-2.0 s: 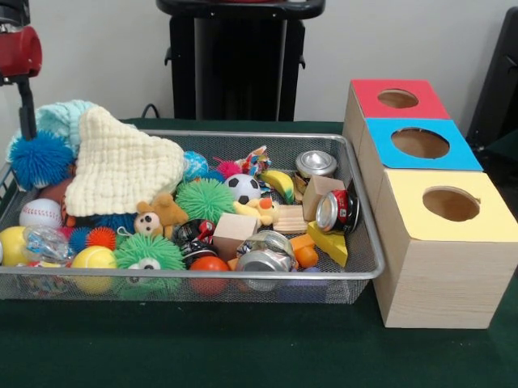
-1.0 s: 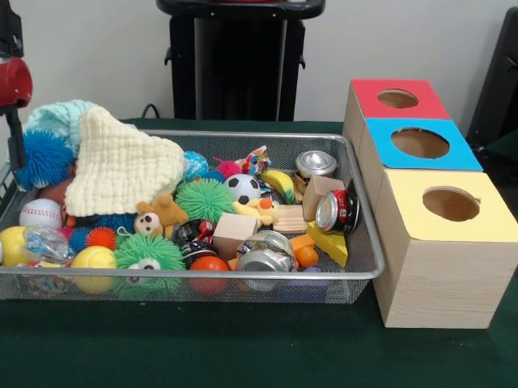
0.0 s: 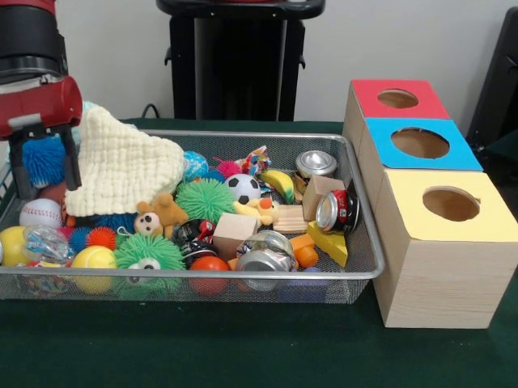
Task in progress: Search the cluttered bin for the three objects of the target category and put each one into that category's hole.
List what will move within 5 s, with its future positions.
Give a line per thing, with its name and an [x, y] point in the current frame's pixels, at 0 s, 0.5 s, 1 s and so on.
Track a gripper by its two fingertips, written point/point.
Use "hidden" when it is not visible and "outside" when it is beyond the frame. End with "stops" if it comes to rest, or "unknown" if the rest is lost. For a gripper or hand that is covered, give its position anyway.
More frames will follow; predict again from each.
gripper: [65, 189]/[28, 196] [48, 197]/[16, 205] [52, 202]/[20, 210] [64, 208]/[30, 217] [55, 209]/[21, 217] [24, 208]/outside [26, 219]/outside [53, 226]/[23, 236] [59, 227]/[29, 237] [76, 231]/[46, 242] [63, 224]/[33, 236]

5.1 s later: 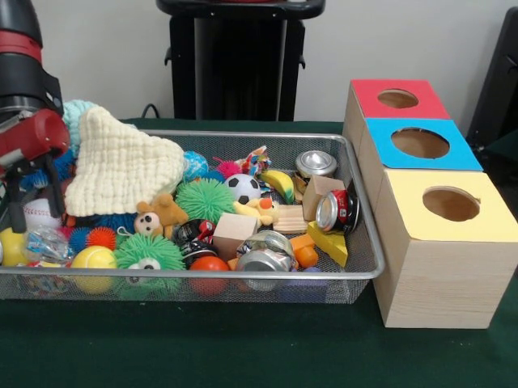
crushed clear plastic bottle: [49, 244] [48, 244] [48, 244] [48, 245] [48, 244] [50, 242] [49, 239] [49, 239] [53, 240] [68, 238] [63, 241]
gripper: [54, 219]/[24, 232] [10, 197]/outside [38, 210]/[6, 220] [64, 222]/[32, 231] [60, 225]/[31, 234] [52, 225]/[25, 233] [46, 223]/[19, 232] [39, 221]/[13, 229] [48, 225]/[22, 234] [70, 238]/[45, 249] [97, 242]/[72, 254]

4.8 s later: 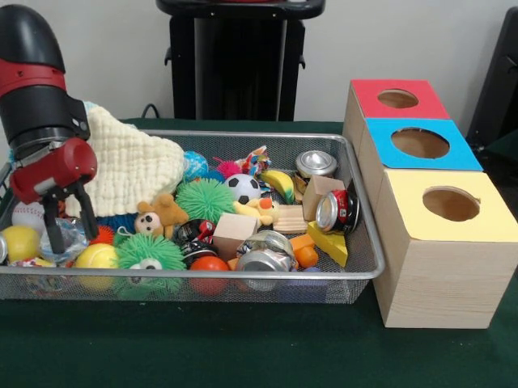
crushed clear plastic bottle: [64, 240] [61, 241] [59, 242] [63, 240] [68, 230] [58, 241] stops
gripper: [89, 241]/[64, 252] [93, 241]/[69, 253] [81, 234]/[56, 245] [73, 233]/[48, 241] [118, 224]/[96, 218] [58, 181]/[48, 169] [2, 151]/outside [6, 127]/[5, 115] [3, 109]/[9, 102] outside [33, 143]/[37, 141]

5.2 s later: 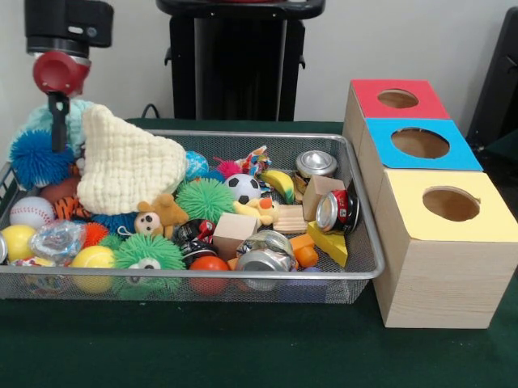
cream knitted cloth: [127, 163] [127, 164] [120, 164] [113, 162] [109, 163] [104, 167] [98, 174] [98, 179] [100, 185] [99, 188] [97, 189]
gripper: [54, 149]/[56, 147] [121, 179]/[117, 180] [111, 195]/[110, 194] [86, 191]/[87, 191] [82, 191]/[83, 191] [55, 194]/[57, 194] [38, 202]/[38, 204] [41, 209]/[41, 211] [50, 220]/[50, 222] [45, 242]/[46, 246] [46, 248]/[49, 252]

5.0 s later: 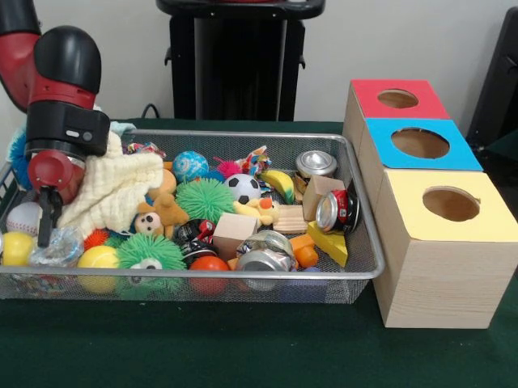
crushed clear plastic bottle: [57, 248] [60, 247] [60, 246] [61, 246] [62, 246] [61, 246] [65, 245] [85, 243] [105, 240] [116, 246] [116, 245]
gripper: [46, 248]/[49, 252] [43, 248]/[44, 249] [41, 248]/[41, 248] [36, 242]/[36, 242] [39, 233]/[38, 238] [44, 231]/[43, 236] [46, 231]/[45, 236] [51, 226]/[52, 234] [70, 212]/[72, 226] [104, 209]/[105, 223] [120, 208]/[118, 222]

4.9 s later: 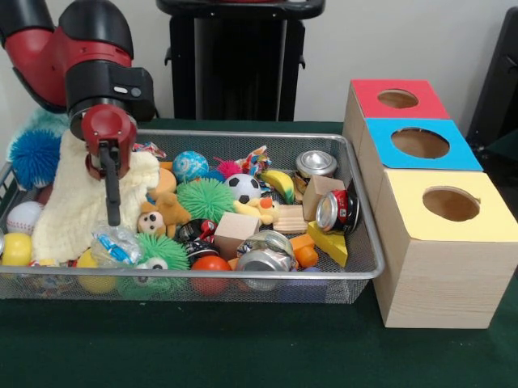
gripper: [118, 208]/[116, 222] [155, 199]/[148, 205] [165, 153]/[155, 155] [140, 139]/[132, 141] [73, 132]/[68, 138] [56, 136]/[53, 142] [107, 148]/[99, 157] [124, 158]/[111, 168] [102, 166]/[85, 178] [86, 161]/[66, 172] [75, 161]/[54, 172]

